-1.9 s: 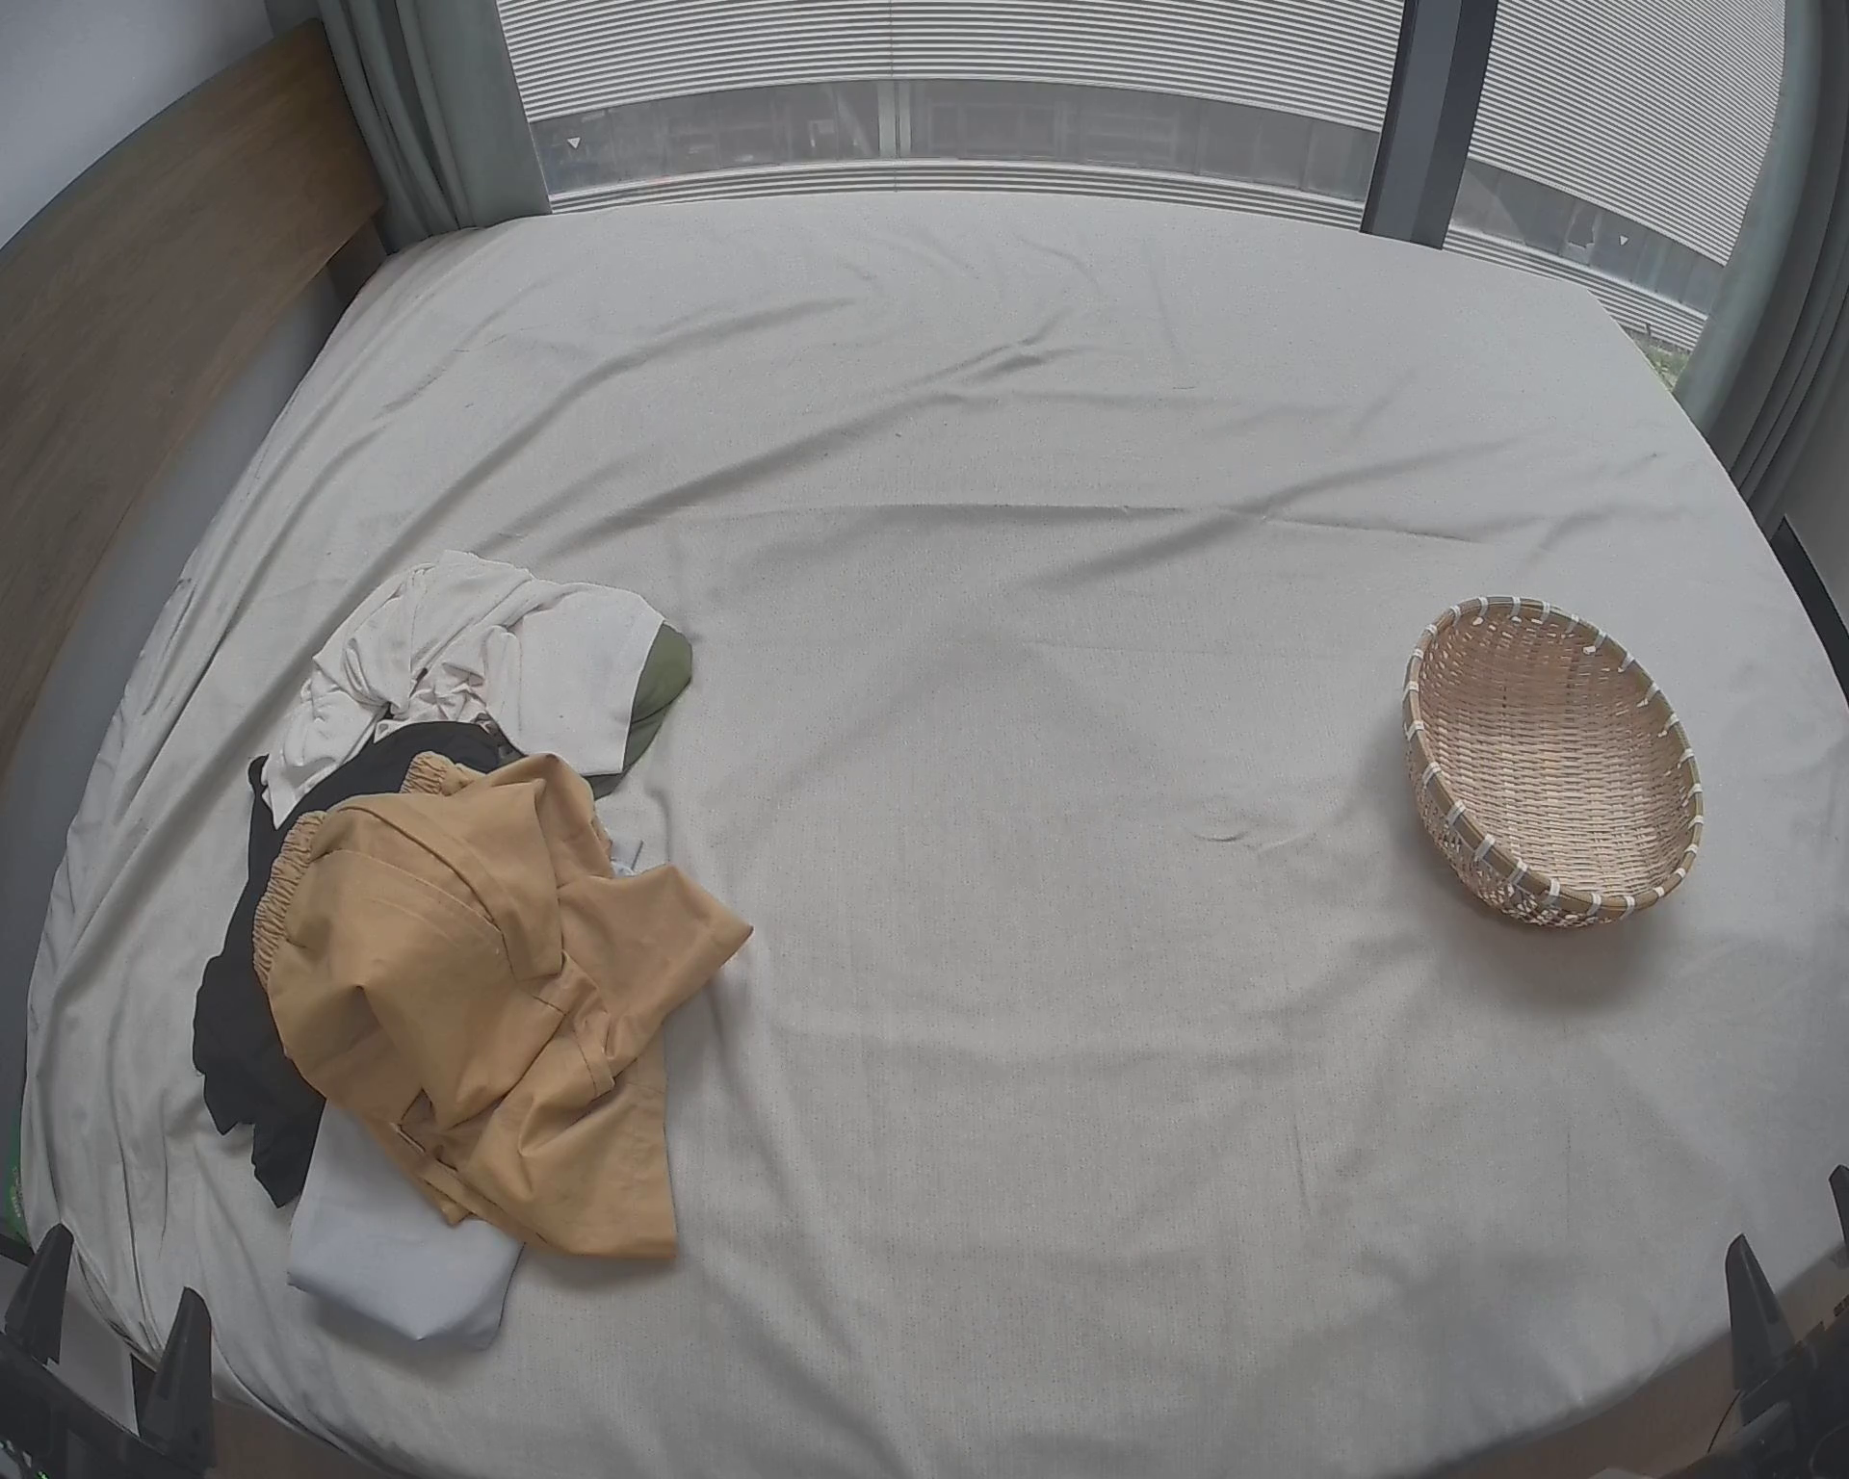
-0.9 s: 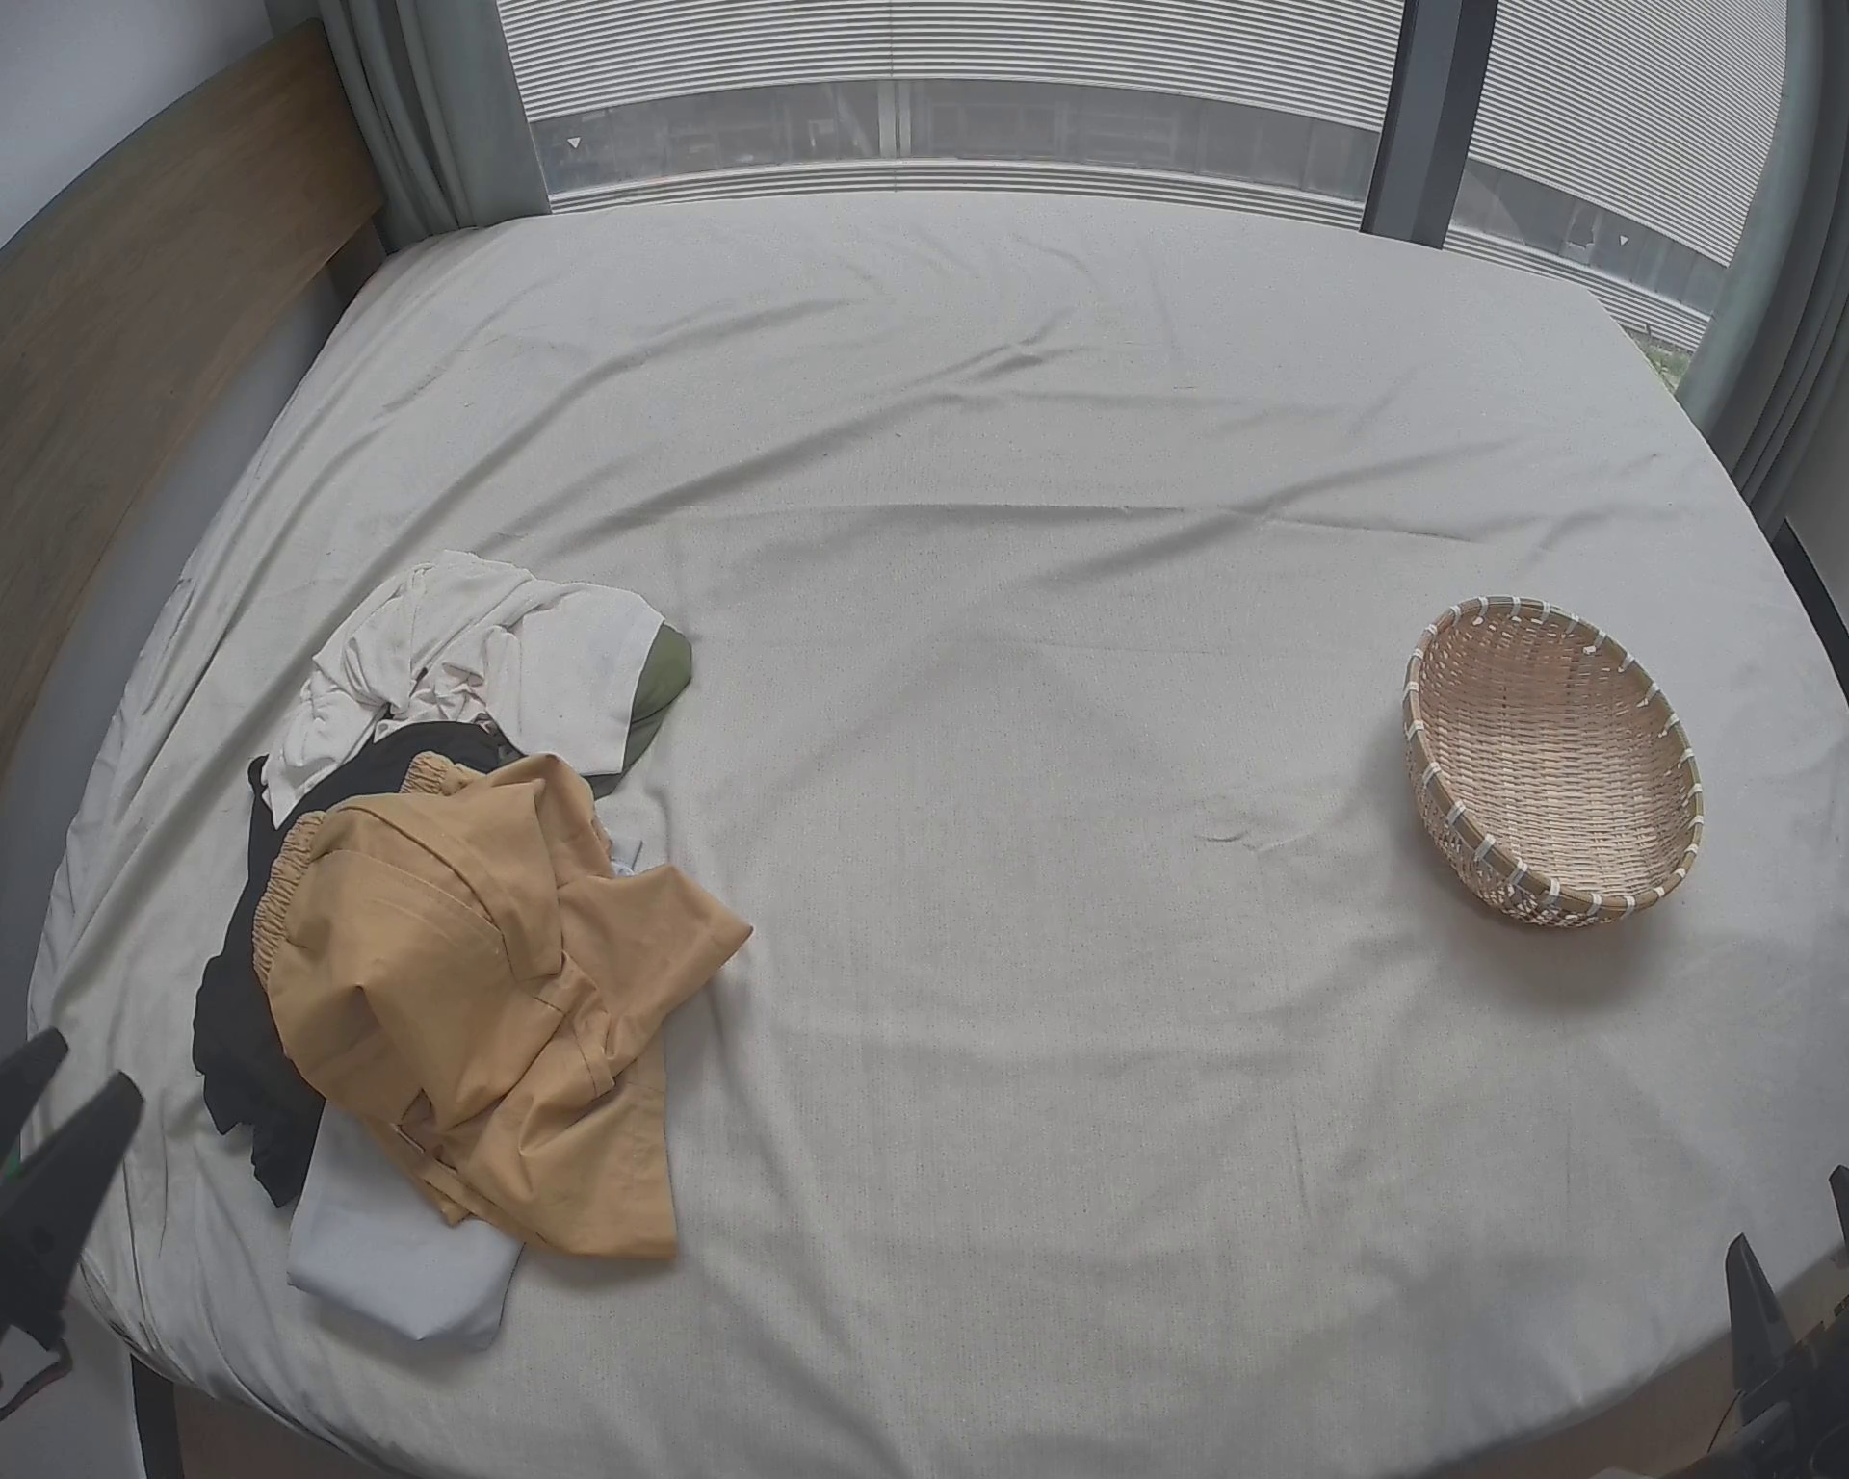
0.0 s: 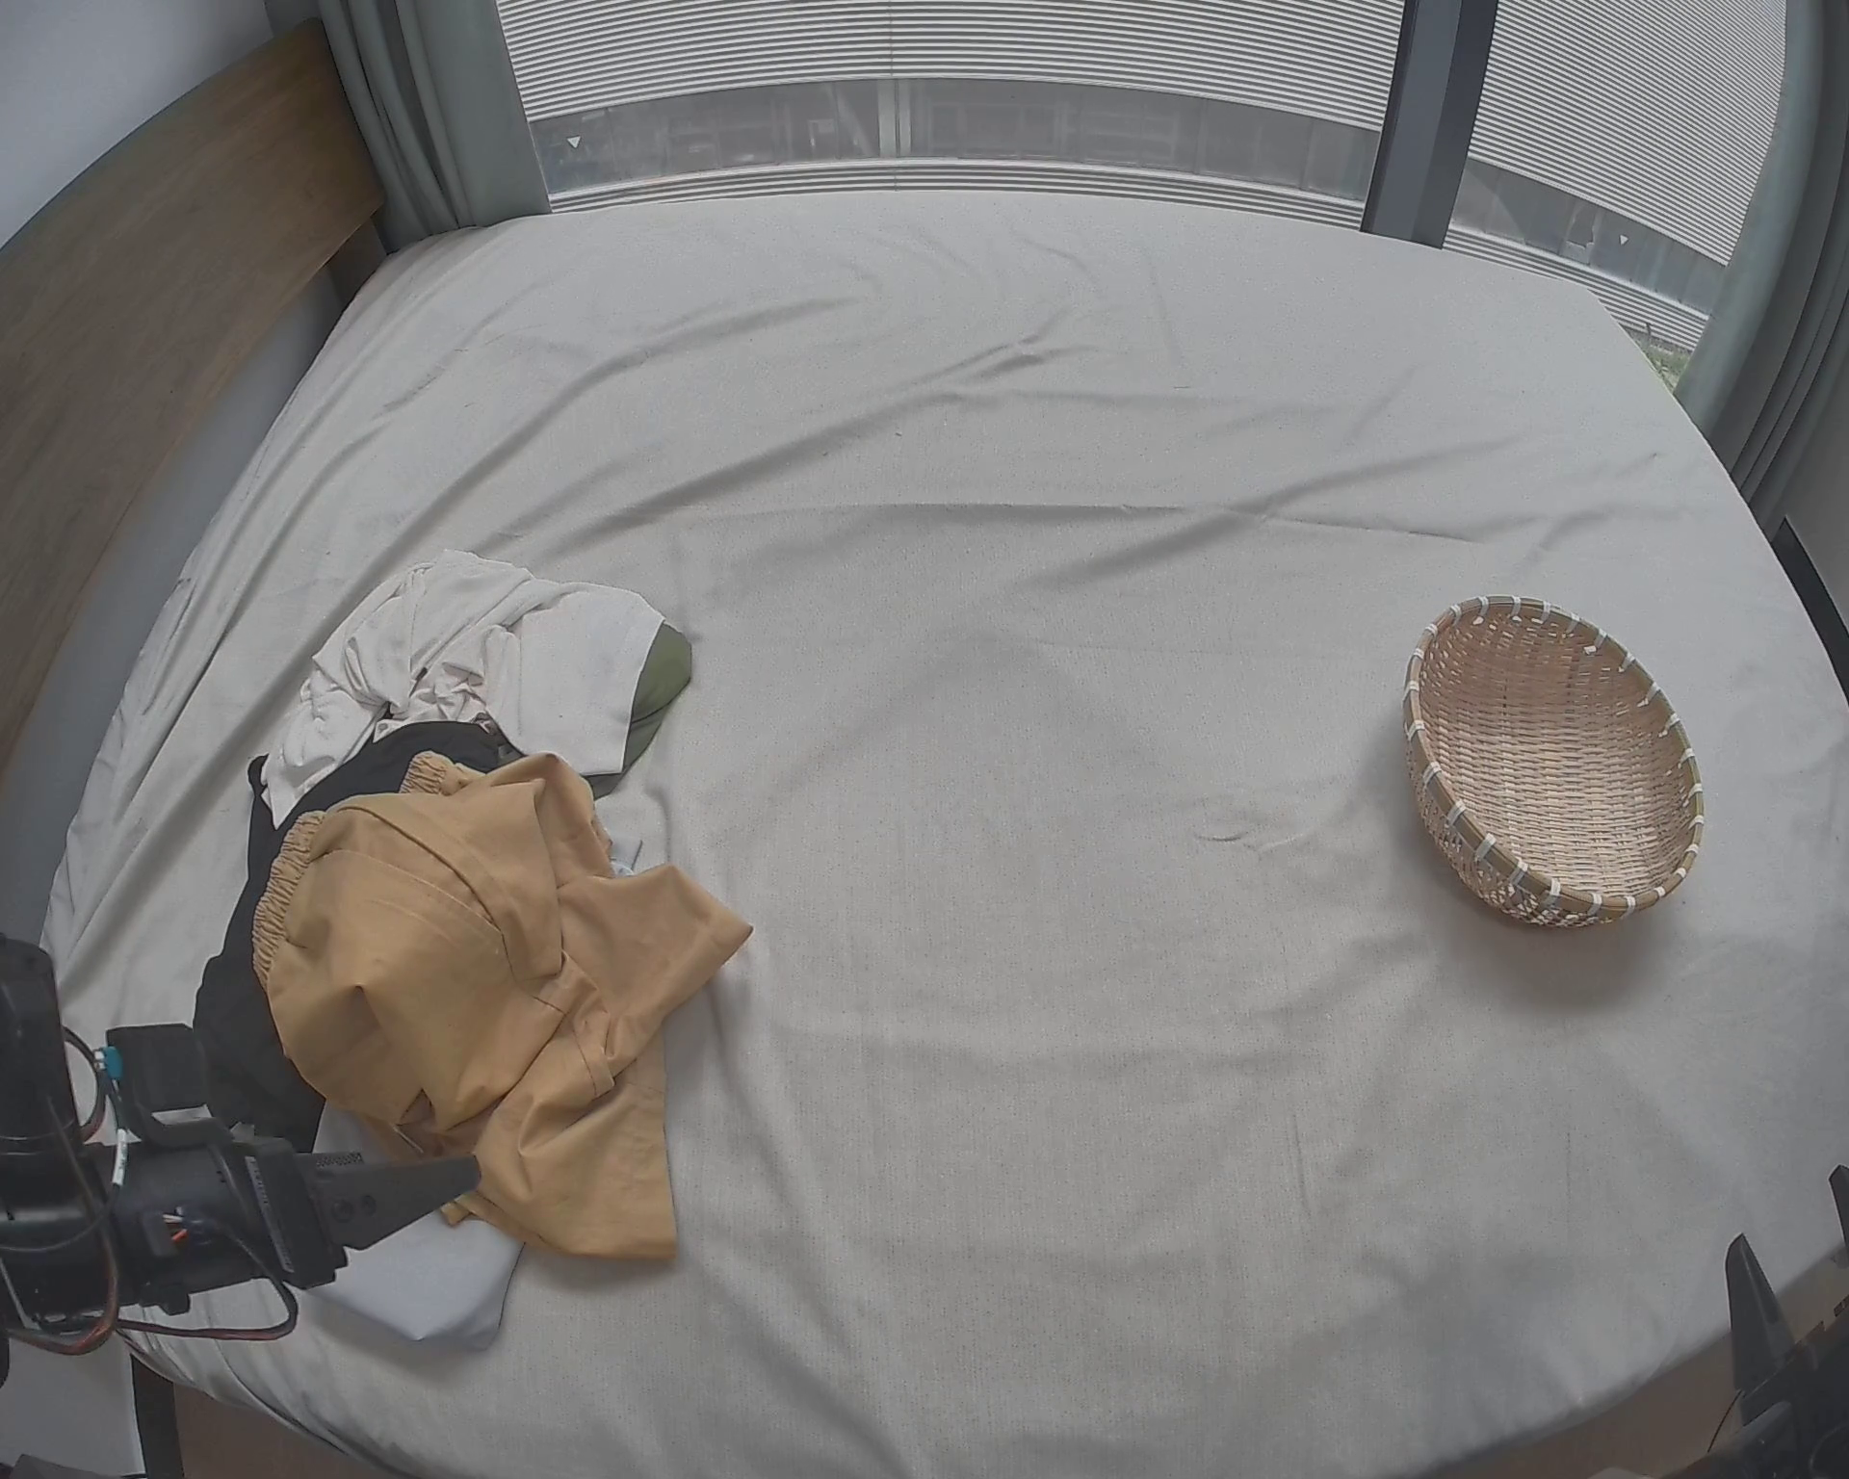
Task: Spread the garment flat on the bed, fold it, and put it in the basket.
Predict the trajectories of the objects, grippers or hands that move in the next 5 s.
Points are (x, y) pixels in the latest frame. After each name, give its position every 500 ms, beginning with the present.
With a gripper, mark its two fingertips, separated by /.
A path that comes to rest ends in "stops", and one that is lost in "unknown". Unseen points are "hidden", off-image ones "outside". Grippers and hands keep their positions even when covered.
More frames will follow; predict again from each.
tan drawstring shorts: (491, 997) (491, 997) (491, 997) (491, 997) (495, 994) (520, 990) (625, 986) (739, 991) (831, 1009) (886, 1028) (896, 1040)
robot's left gripper: (367, 1159)/(476, 1164) (447, 1192)/(562, 1183) (491, 1238)/(605, 1225) (508, 1236)/(620, 1223) (532, 1191)/(620, 1172) (662, 1145)/(669, 1143) (851, 1097)/(859, 1097) (1004, 1067)/(1012, 1066) (1106, 1085)/(1114, 1084) (1160, 1083)/(1168, 1082) (1141, 1087)/(1225, 1084)

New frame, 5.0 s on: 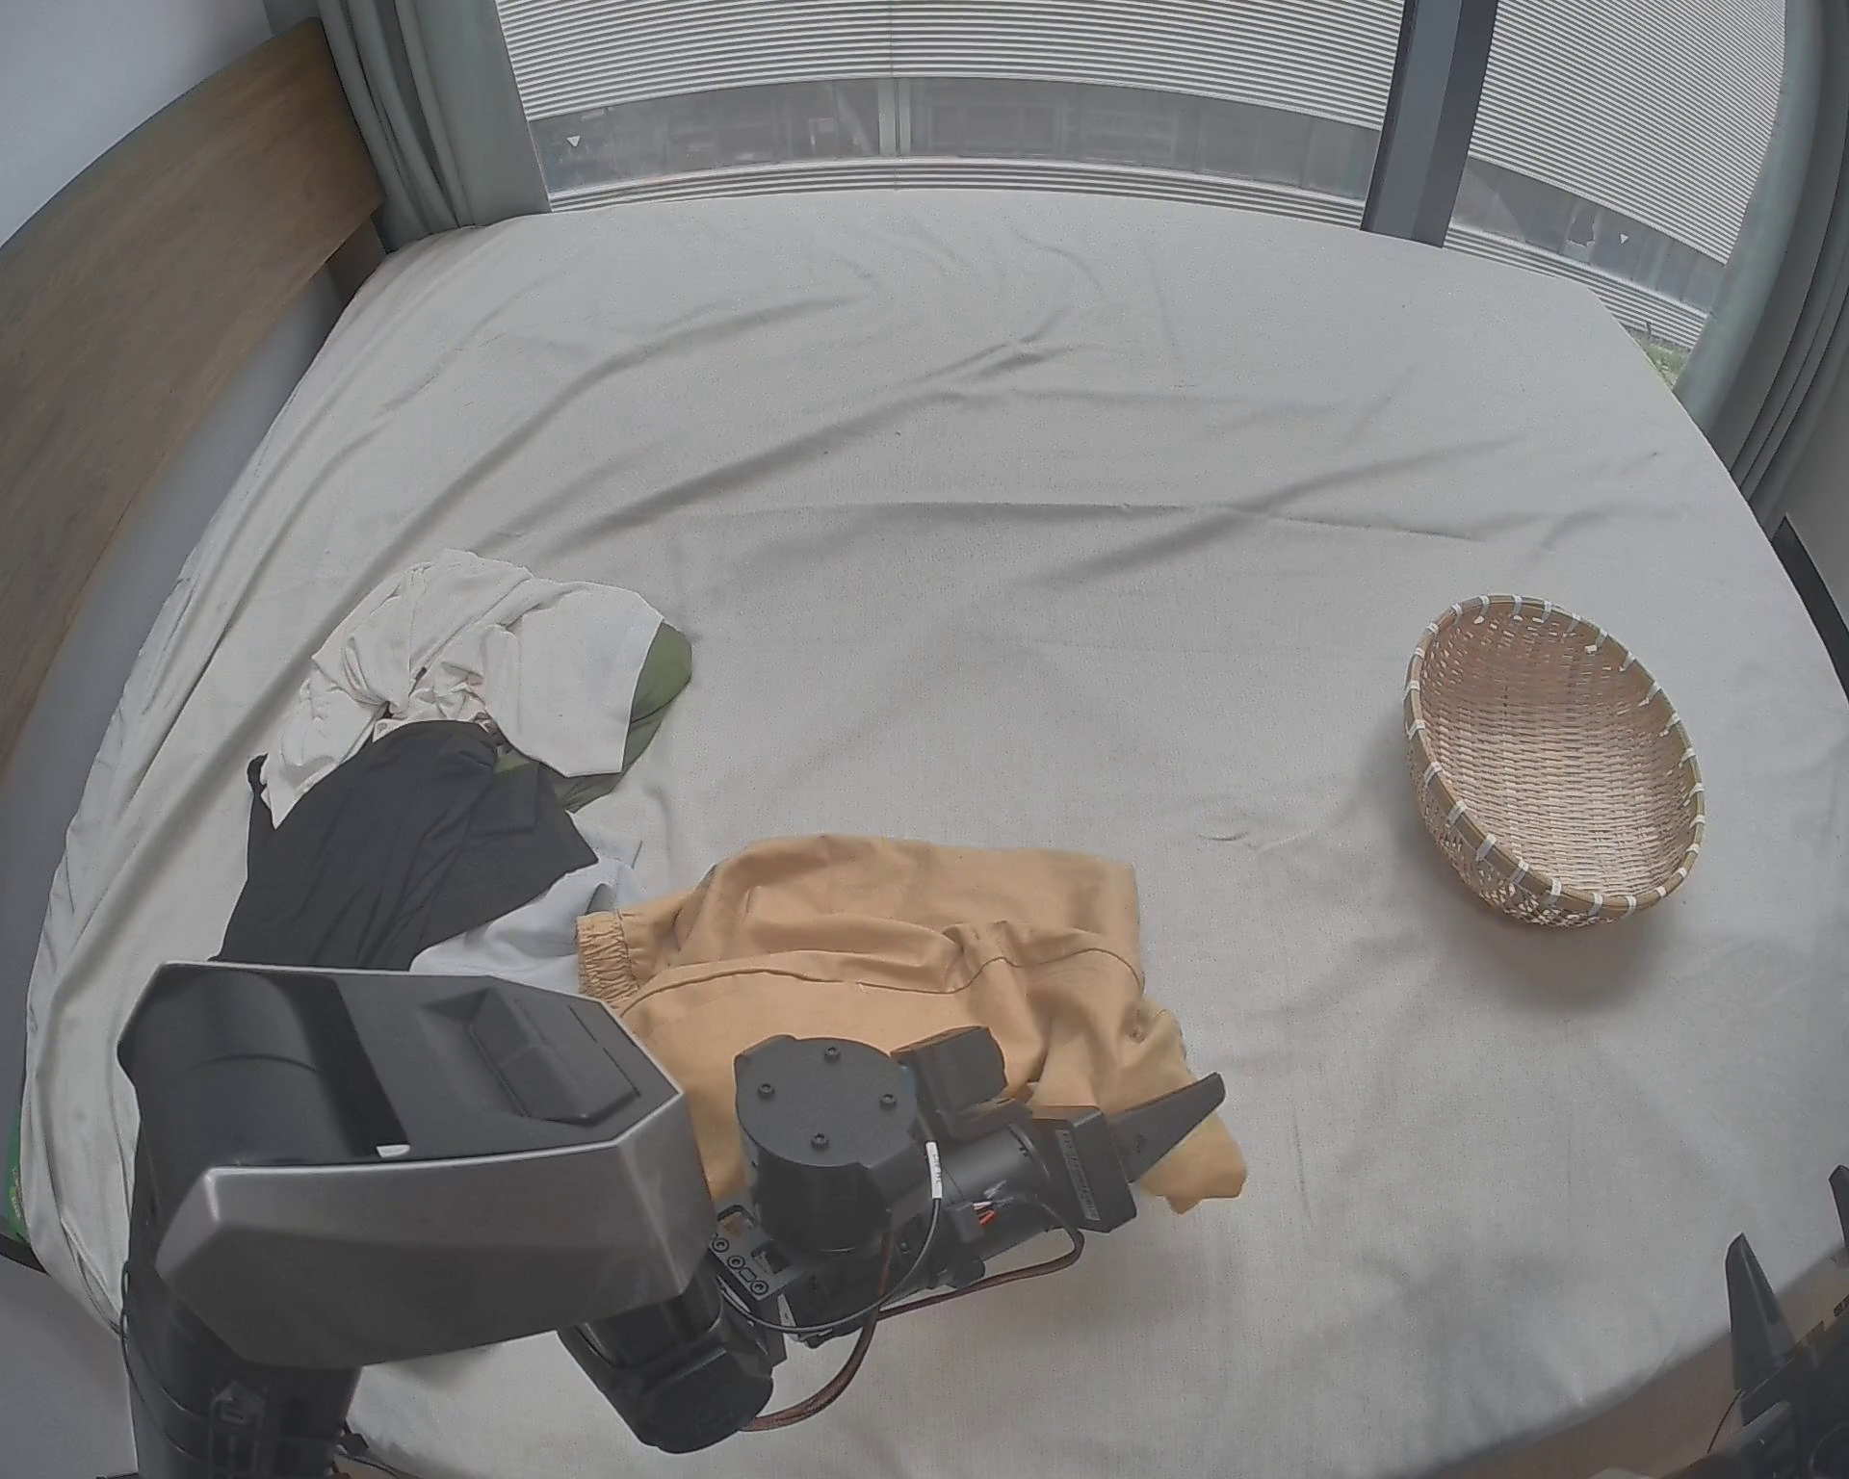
robot's left gripper: (1141, 1087)/(1225, 1084) (1143, 1163)/(1281, 1181) (1007, 1190)/(1151, 1213) (740, 1088)/(859, 1085) (549, 1083)/(638, 1054) (551, 1119)/(641, 1085) (597, 1101)/(686, 1060) (594, 980)/(663, 913) (633, 977)/(707, 914) (676, 984)/(732, 941) (692, 960)/(697, 956)

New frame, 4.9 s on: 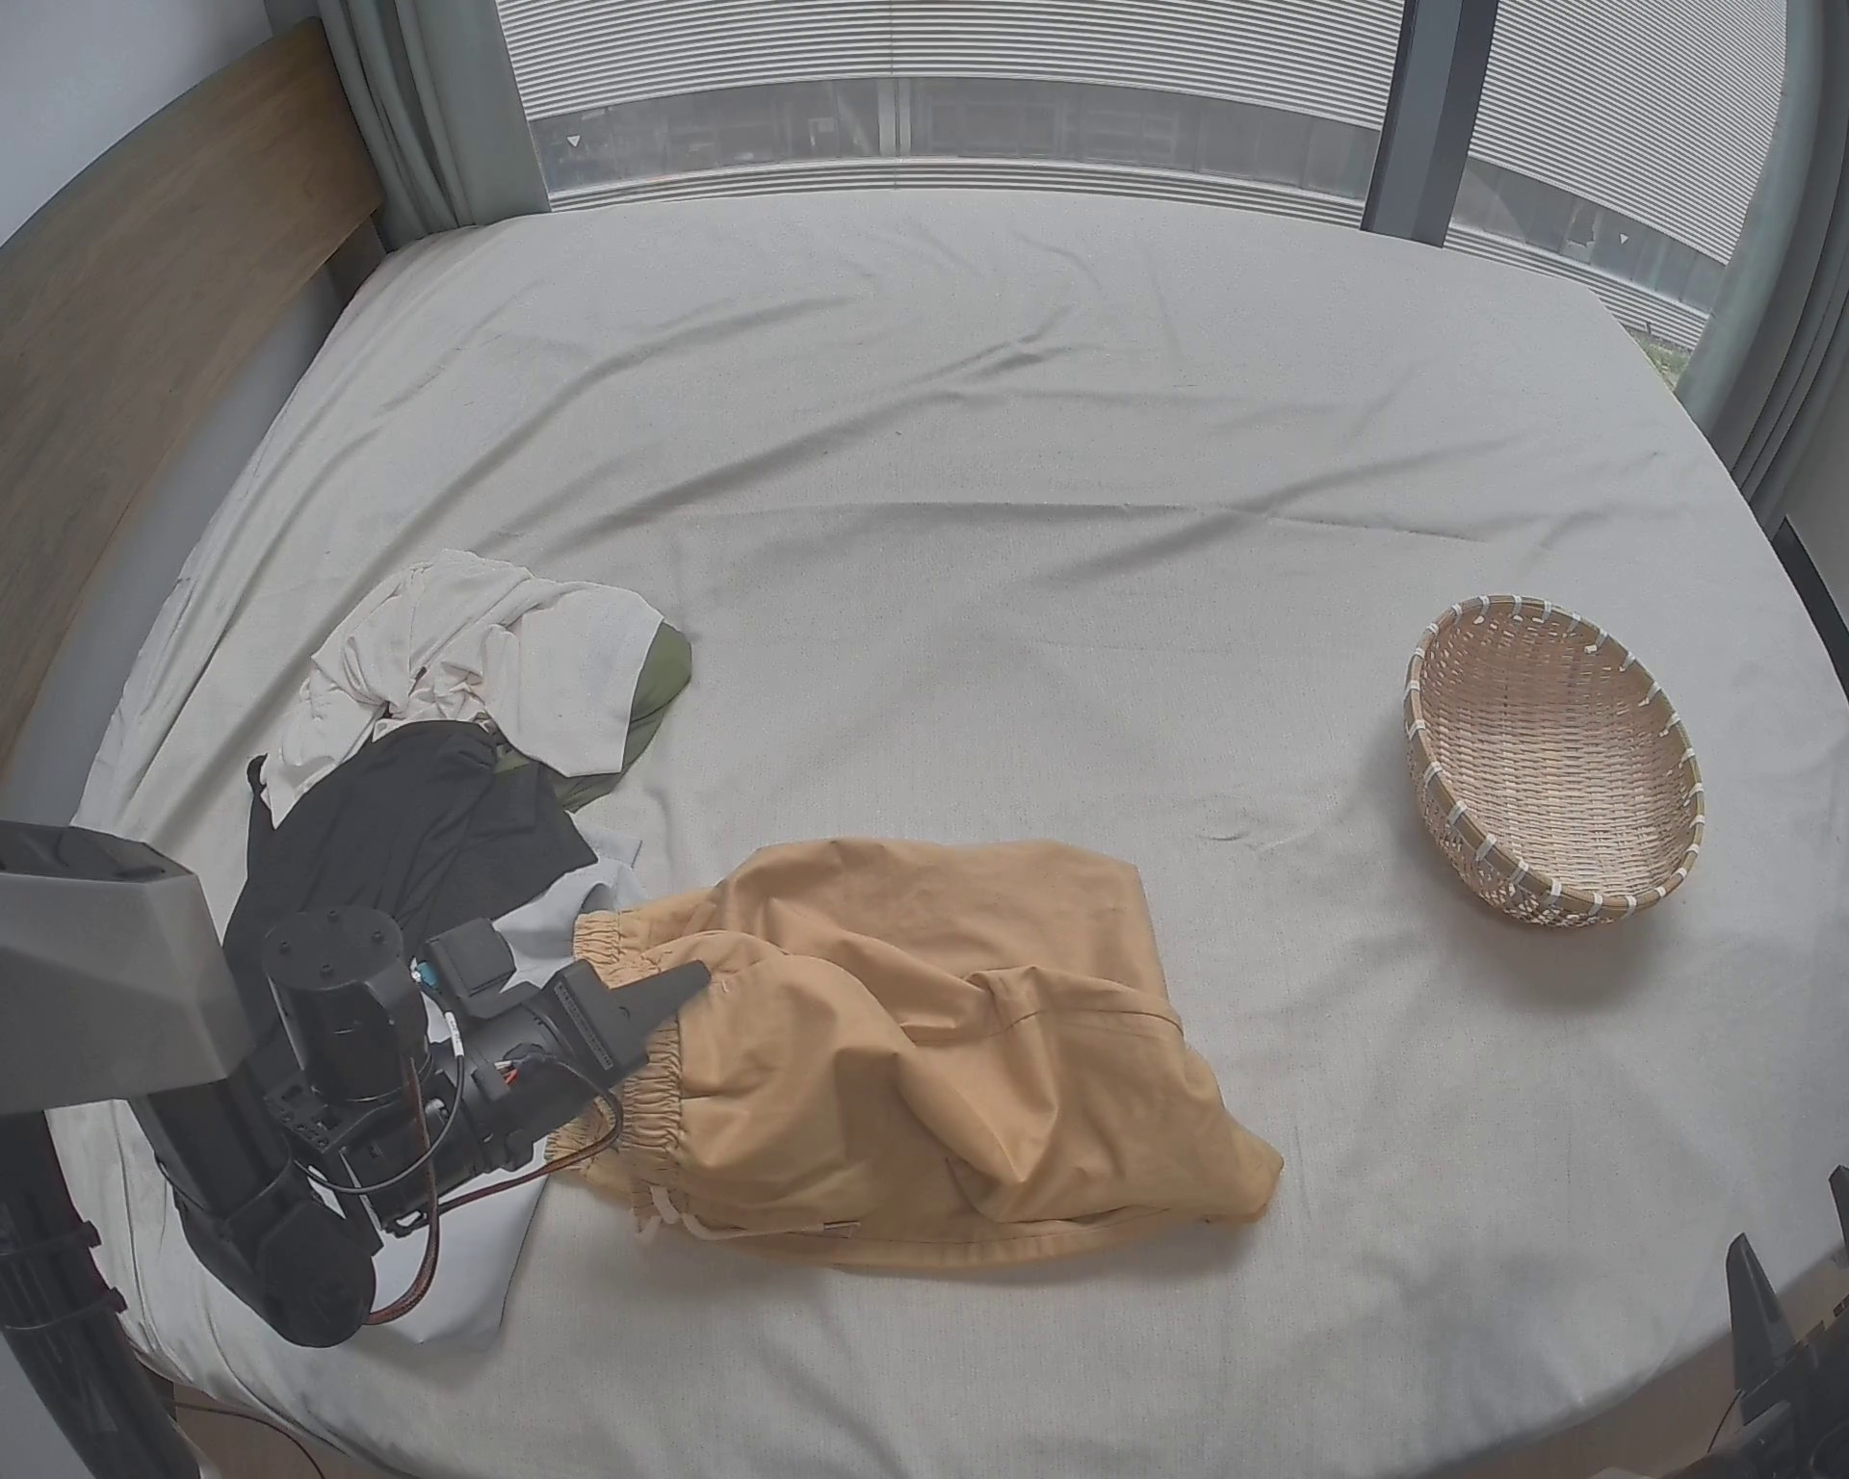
robot's left gripper: (697, 972)/(702, 968) (656, 876)/(661, 873) (649, 949)/(655, 950) (646, 944)/(652, 944) (645, 924)/(652, 924) (644, 920)/(650, 920) (643, 923)/(649, 924) (642, 927)/(648, 928) (642, 931)/(648, 932) stops
robot's right gripper: (1747, 1229)/(1841, 1166) (1747, 1229)/(1841, 1165) (1749, 1227)/(1844, 1161) (1822, 1122)/outside (1620, 1037)/(1656, 1018) (1397, 1079)/(1479, 1076) (1323, 1141)/(1416, 1148) (1232, 1143)/(1322, 1164) (1199, 1143)/(1285, 1161) (1265, 1103)/(1269, 1104) (1349, 1011)/(1353, 1012)

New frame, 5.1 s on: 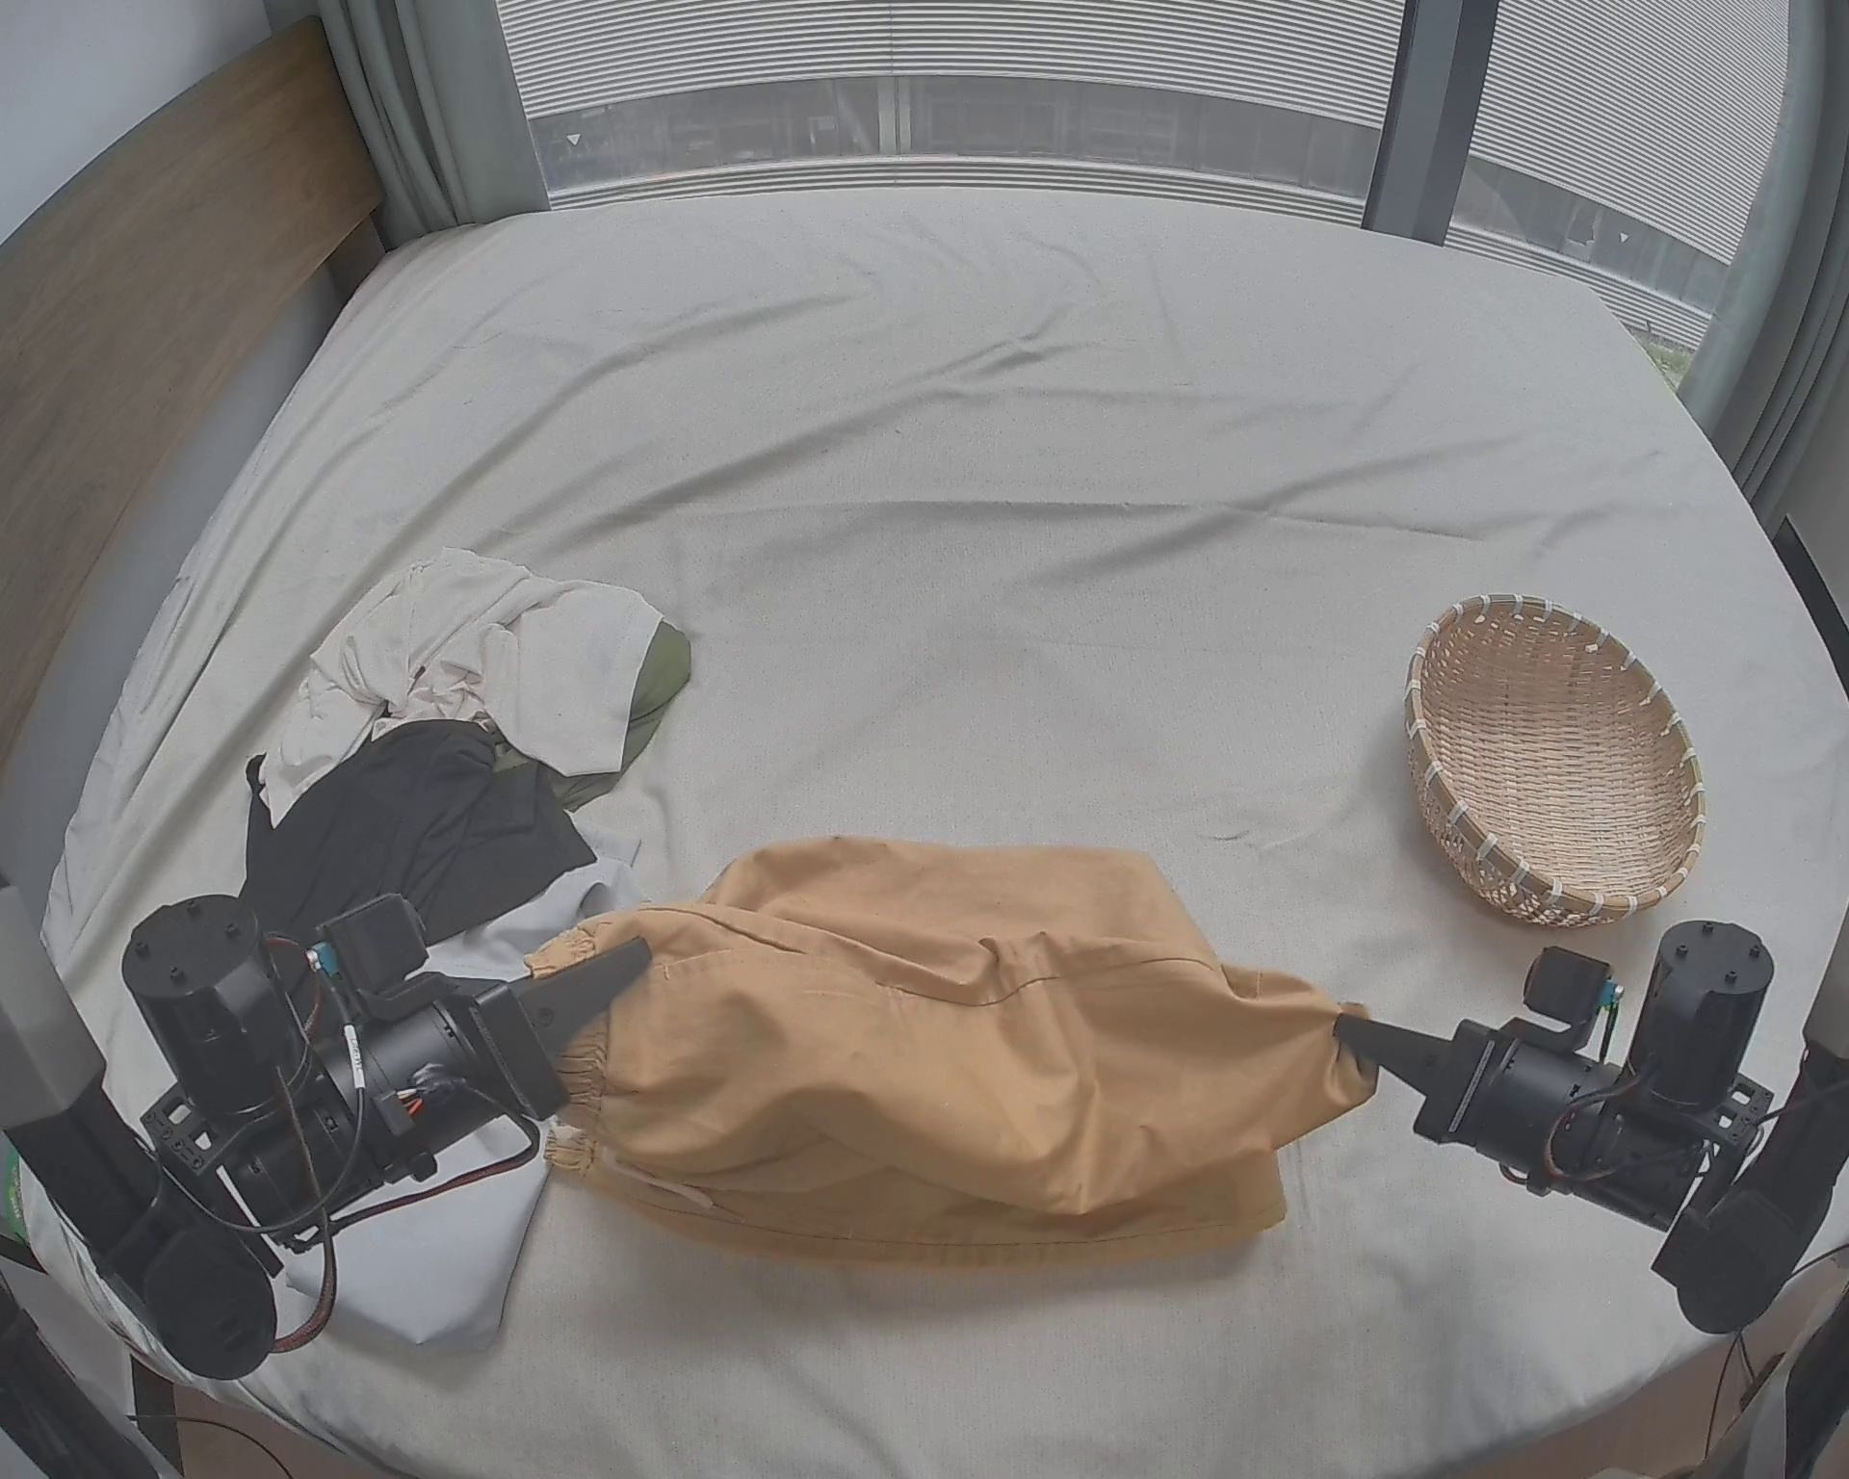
robot's left gripper: (630, 951)/(636, 951) (586, 943)/(592, 942) stops
robot's right gripper: (1335, 1026)/(1338, 1027) (1223, 1204)/(1278, 1189) (1212, 1043)/(1298, 1048) (1160, 1055)/(1243, 1064) (1164, 1022)/(1241, 1026) (1166, 1056)/(1244, 1057) (1201, 1026)/(1281, 1033) (1235, 1047)/(1239, 1047) (1334, 1041)/(1337, 1042) (1297, 1081)/(1304, 1082) (1223, 1066)/(1286, 1082)

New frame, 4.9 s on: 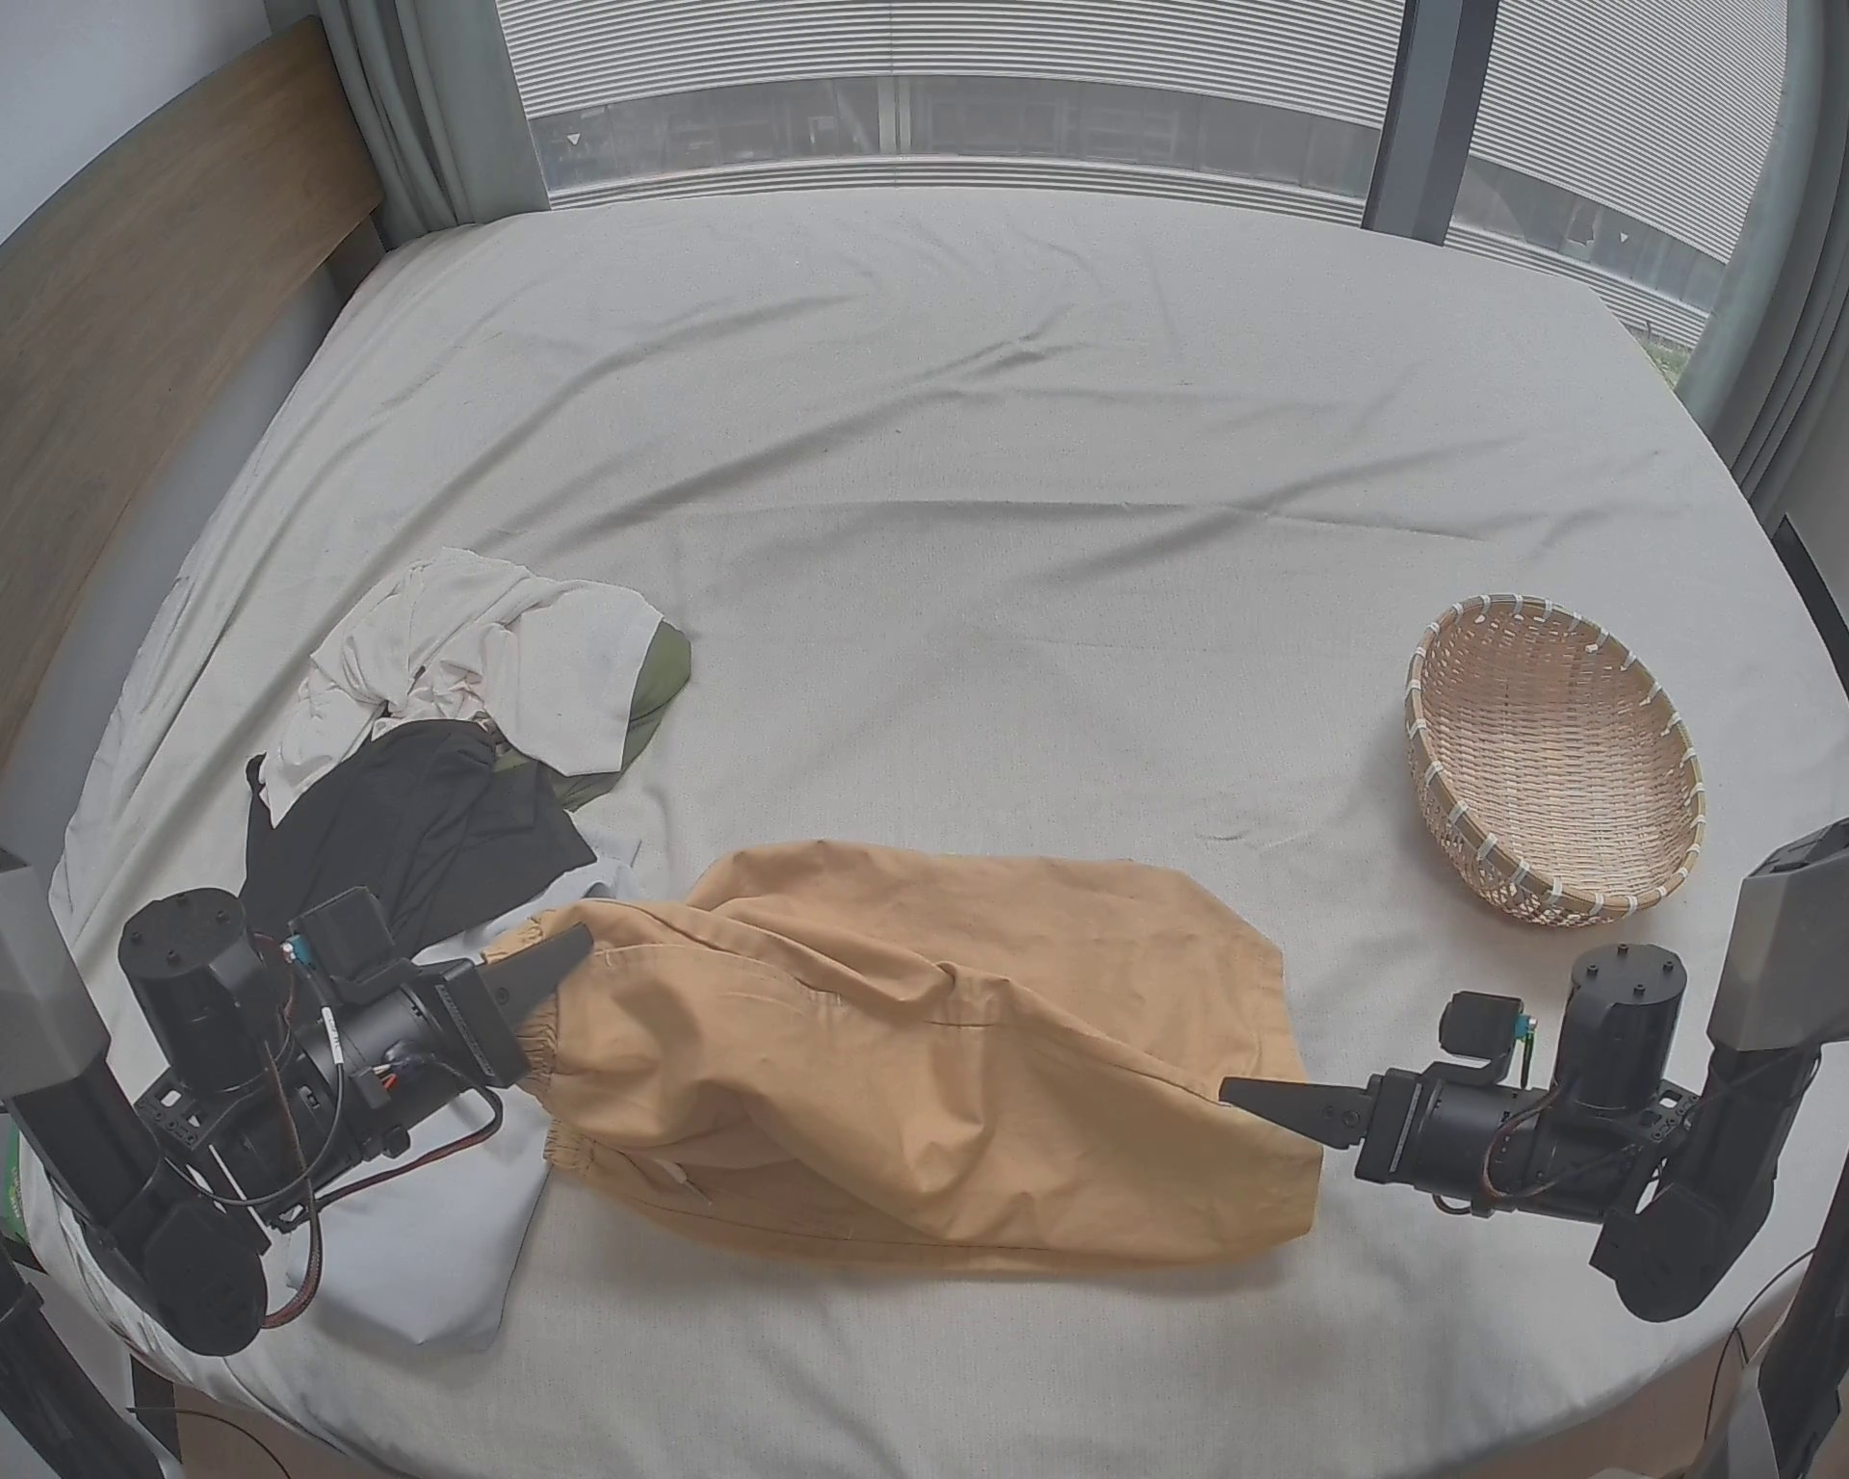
tan drawstring shorts: (922, 1057) (922, 1057) (919, 1057) (929, 1042) (944, 997) (957, 939) (952, 902) (940, 876) (938, 854) (936, 857) (924, 873)
robot's left gripper: (578, 935)/(584, 934) (579, 934)/(585, 933) (581, 933)/(587, 932) (583, 908)/(589, 907) (624, 767)/(630, 766) (566, 718)/(571, 719) (497, 664)/(500, 663) (493, 602)/(497, 600) (551, 551)/(555, 548) (584, 536)/(589, 533) (553, 571)/(629, 520)
robot's right gripper: (1227, 1074)/(1291, 1087) (1179, 1070)/(1242, 1086) (1164, 1070)/(1205, 1079) (1247, 975)/(1249, 976) (1434, 828)/(1434, 830) (1522, 720)/(1522, 722) (1500, 695)/(1500, 697) (1455, 624)/(1455, 626) (1416, 534)/(1418, 537) (1366, 551)/(1368, 553) (1316, 503)/(1369, 547)

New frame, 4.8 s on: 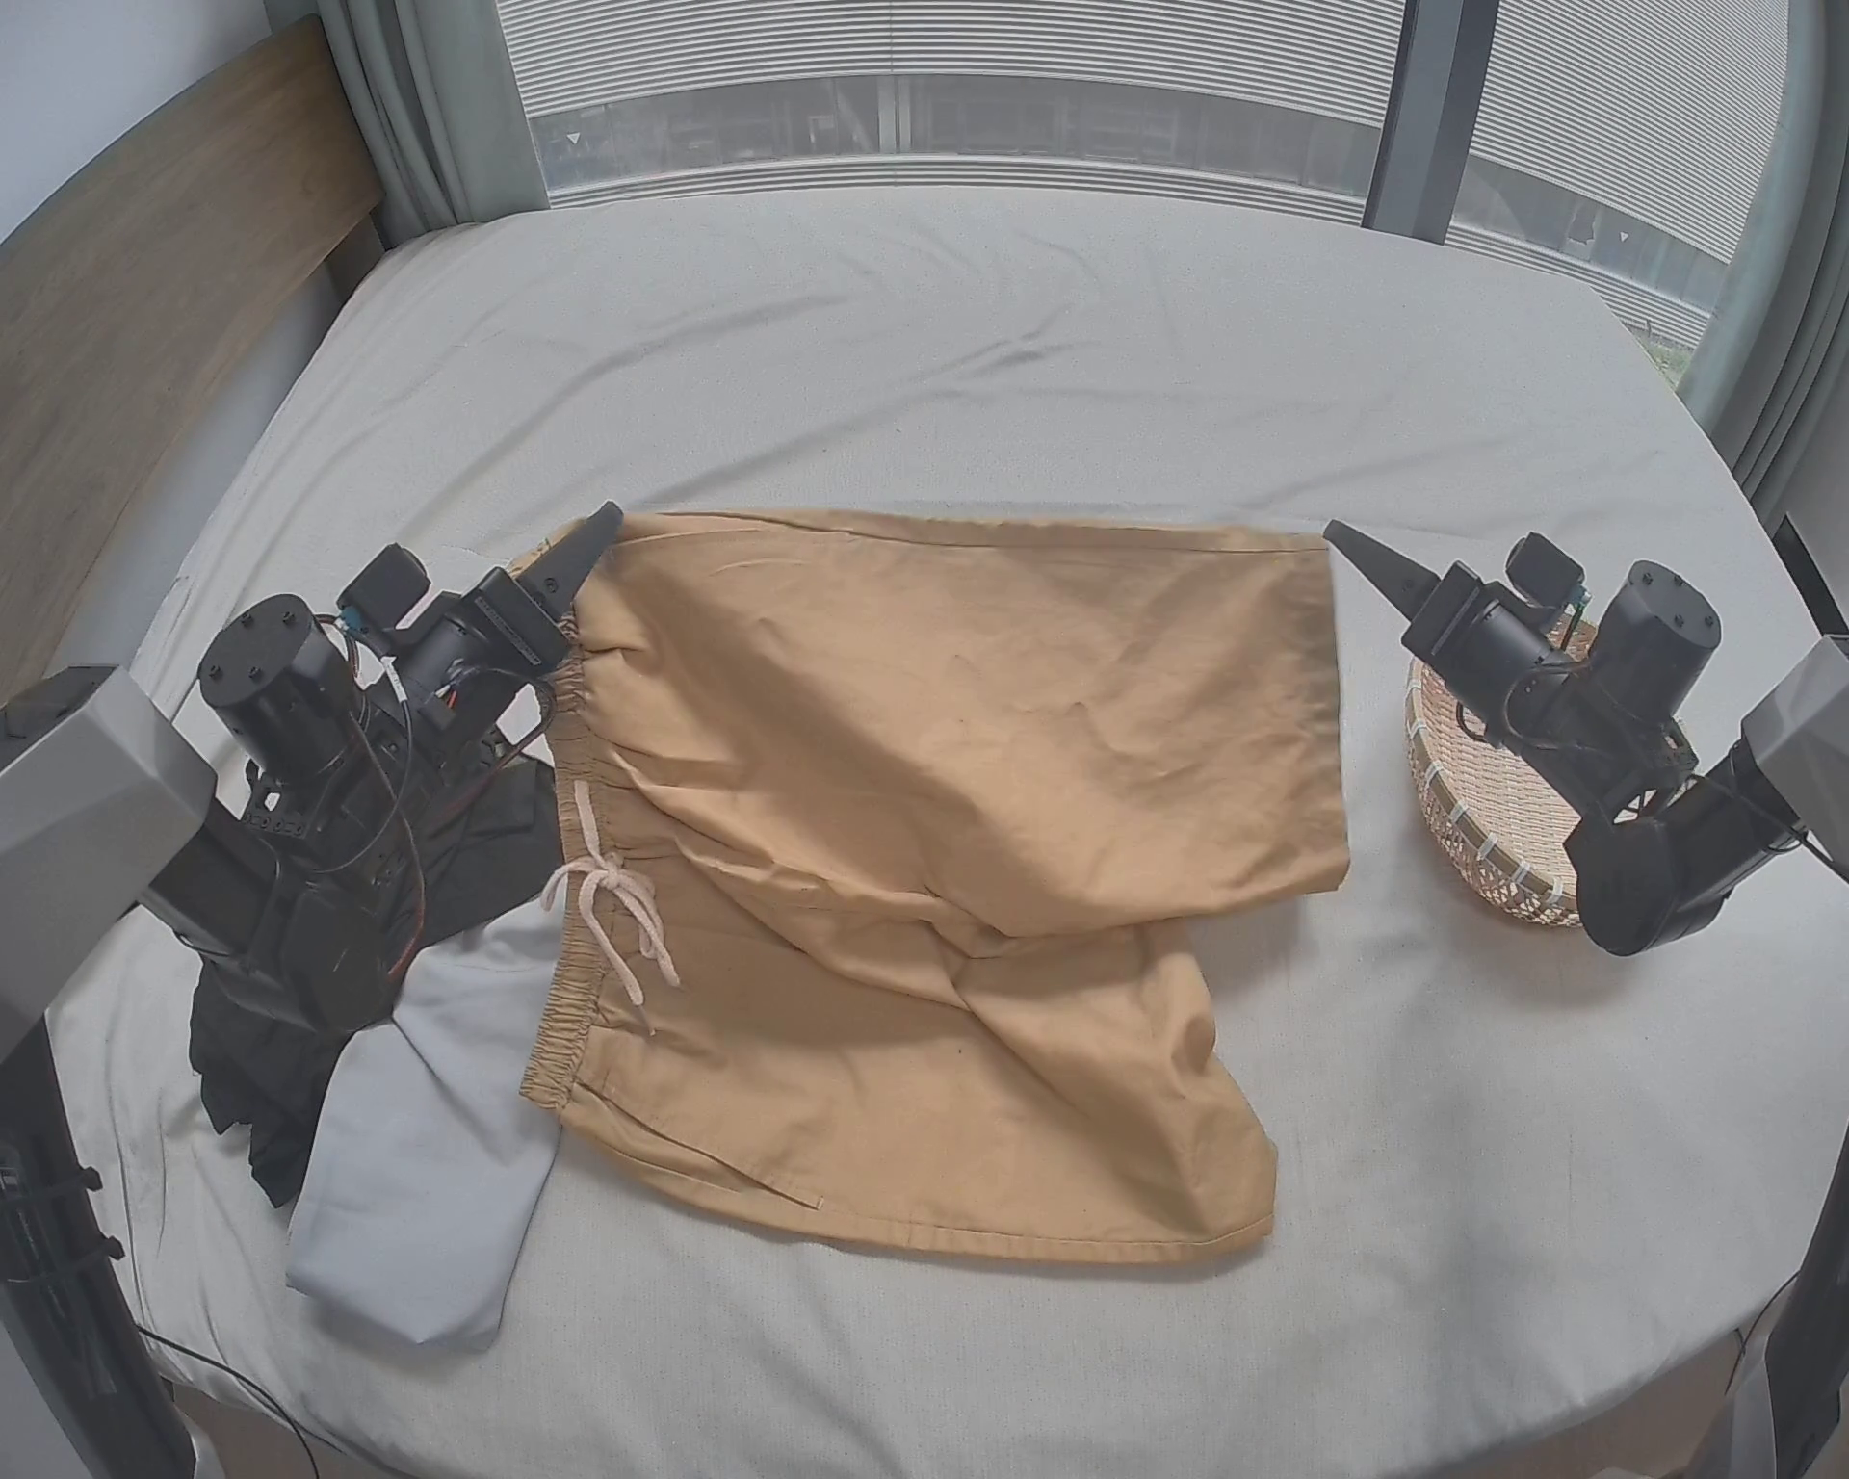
tan drawstring shorts: (927, 864) (919, 887) (910, 910) (904, 924) stops
robot's left gripper: (568, 544)/(619, 511) (548, 633)/(624, 580) (503, 797)/(580, 751) (553, 879)/(635, 846) (620, 895)/(709, 872) (620, 906)/(710, 883) (618, 907)/(708, 884) (618, 918)/(707, 894) stops
robot's right gripper: (1331, 507)/(1364, 538) (1300, 593)/(1360, 631) (1251, 772)/(1320, 789) (1181, 911)/(1263, 916) (1154, 959)/(1233, 961) (1214, 1008)/(1218, 1008) (1230, 993)/(1234, 993) (1135, 1025)/(1140, 1024) (1061, 1070)/(1139, 1041) (1201, 1009)/(1291, 997) (1173, 1041)/(1266, 1021)

